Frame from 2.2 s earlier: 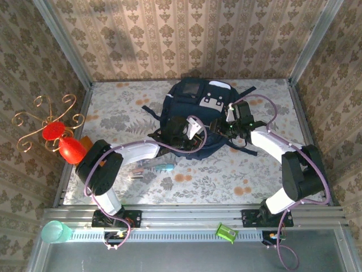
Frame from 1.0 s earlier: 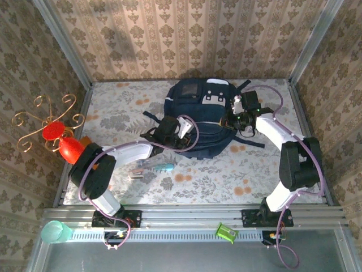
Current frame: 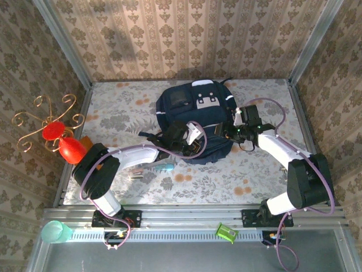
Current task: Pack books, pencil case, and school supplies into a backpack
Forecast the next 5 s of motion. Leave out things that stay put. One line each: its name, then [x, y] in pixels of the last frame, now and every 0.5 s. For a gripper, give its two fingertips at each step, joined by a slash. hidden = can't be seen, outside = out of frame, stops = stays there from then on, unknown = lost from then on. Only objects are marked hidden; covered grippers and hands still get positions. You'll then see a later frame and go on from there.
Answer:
left gripper: [199, 146]/[197, 148] [199, 146]/[197, 148] [188, 145]/[186, 147] [177, 137]/[175, 139] [179, 139]/[177, 141] [191, 148]/[189, 150] [185, 141]/[183, 143] [179, 134]/[177, 136] [183, 135]/[180, 139] [187, 136]/[183, 143] [199, 132]/[196, 138]
right gripper: [217, 126]/[215, 134] [221, 129]/[219, 132] [221, 126]/[220, 130] [222, 124]/[222, 127] [224, 122]/[223, 125] [227, 117]/[227, 121] [227, 118]/[227, 122] [227, 120]/[227, 123] [224, 115]/[223, 119] [221, 111]/[220, 115] [217, 107]/[216, 111]

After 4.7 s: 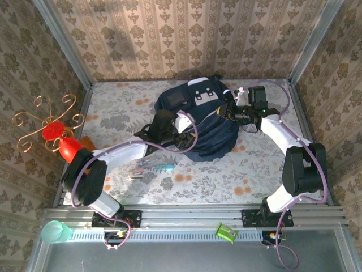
navy blue backpack: [199, 118] [198, 117] [195, 119] [193, 119] [191, 120] [191, 120] [191, 120] [191, 120] [191, 120] [193, 121] [195, 121]
teal correction pen: [164, 167] [164, 167] [164, 167] [164, 167] [164, 167] [164, 167] [166, 168] [176, 151] [192, 123] [196, 108] [193, 111]
left gripper: [195, 135]/[189, 145] [203, 130]/[200, 133] [187, 117]/[186, 120] [186, 113]/[185, 116] [186, 109]/[184, 113] [186, 109]/[184, 113] [186, 109]/[184, 113] [186, 109]/[184, 112] [187, 108]/[185, 111] [190, 106]/[189, 110] [193, 103]/[192, 107]
right gripper: [219, 109]/[217, 114] [216, 105]/[214, 109] [217, 115]/[216, 124] [186, 151]/[190, 159] [161, 178]/[169, 185] [161, 173]/[170, 177] [164, 173]/[170, 177] [174, 157]/[179, 158] [189, 130]/[193, 128] [192, 115]/[196, 113] [191, 114]/[195, 111]

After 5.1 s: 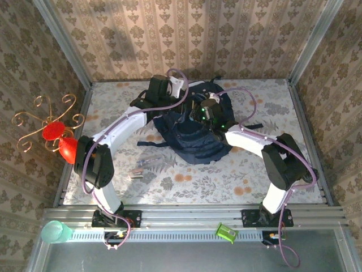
clear plastic pencil case: [150, 162] [150, 162] [150, 162] [151, 160] [151, 159] [160, 153] [180, 139] [197, 125] [199, 115] stops
right gripper: [191, 114]/[195, 111] [187, 121]/[188, 130] [154, 173]/[163, 181] [153, 169]/[161, 175] [152, 165]/[158, 169] [159, 158]/[165, 158] [178, 144]/[185, 139] [193, 128]/[200, 123] [195, 117]/[202, 112] [195, 115]/[202, 107] [174, 151]/[180, 157]

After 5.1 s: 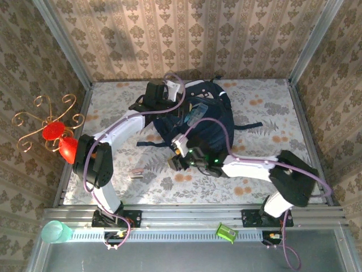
small pink stapler: [136, 173] [136, 173] [136, 173] [143, 173] [154, 172] hidden hidden hidden [199, 124] hidden hidden
left gripper: [191, 105]/[190, 109] [191, 106]/[189, 109] [191, 106]/[189, 109] [191, 106]/[189, 109] [191, 106]/[189, 109] [191, 106]/[189, 109] [191, 106]/[189, 109] [191, 107]/[190, 110] [192, 111]/[190, 115] [196, 127]/[193, 135] [181, 121]/[181, 132]
right gripper: [169, 160]/[175, 170] [141, 179]/[149, 185] [135, 181]/[142, 186] [140, 177]/[146, 181] [158, 166]/[163, 172] [176, 144]/[179, 150] [195, 122]/[195, 129] [201, 111]/[200, 119] [203, 112]/[201, 125] [216, 117]/[216, 128] [214, 118]/[214, 130]

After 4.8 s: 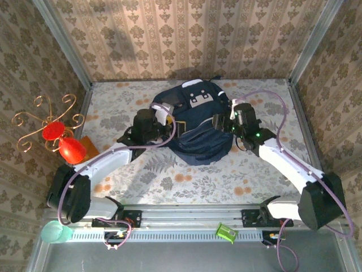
navy blue backpack: [194, 121] [195, 121] [195, 121] [190, 120] [184, 121] [179, 123] [179, 123] [179, 123] [178, 121] stops
left gripper: [186, 122]/[185, 134] [173, 120]/[174, 129] [177, 121]/[178, 124] [179, 131]/[179, 134] [182, 139]/[182, 145] [186, 137]/[186, 147] [188, 131]/[188, 138] [188, 132]/[188, 135] [186, 130]/[186, 133] [185, 130]/[185, 133] [188, 134]/[187, 139]
right gripper: [214, 116]/[214, 128] [214, 122]/[214, 135] [215, 124]/[215, 135] [212, 116]/[212, 127] [208, 110]/[209, 122] [202, 124]/[204, 136] [196, 146]/[199, 156] [194, 147]/[195, 155] [198, 147]/[199, 151] [207, 143]/[207, 147] [212, 141]/[212, 145]

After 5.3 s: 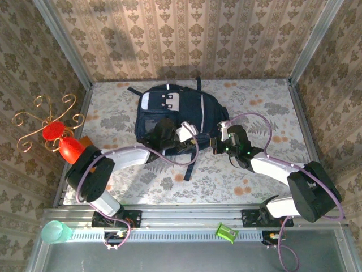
left gripper: [195, 140]/[191, 147] [199, 125]/[198, 143] [200, 129]/[199, 142] [200, 133]/[199, 141] [199, 137]/[199, 140] [194, 139]/[193, 142] [188, 140]/[187, 144] [195, 142]/[194, 148] [199, 143]/[198, 147] [194, 143]/[193, 147] [188, 144]/[188, 148]
right gripper: [211, 141]/[212, 145] [211, 141]/[212, 145] [209, 141]/[210, 145] [207, 141]/[208, 145] [206, 141]/[206, 145] [206, 142]/[206, 146] [206, 142]/[206, 146] [206, 142]/[206, 146] [207, 142]/[207, 148] [205, 143]/[207, 150] [202, 144]/[206, 153]

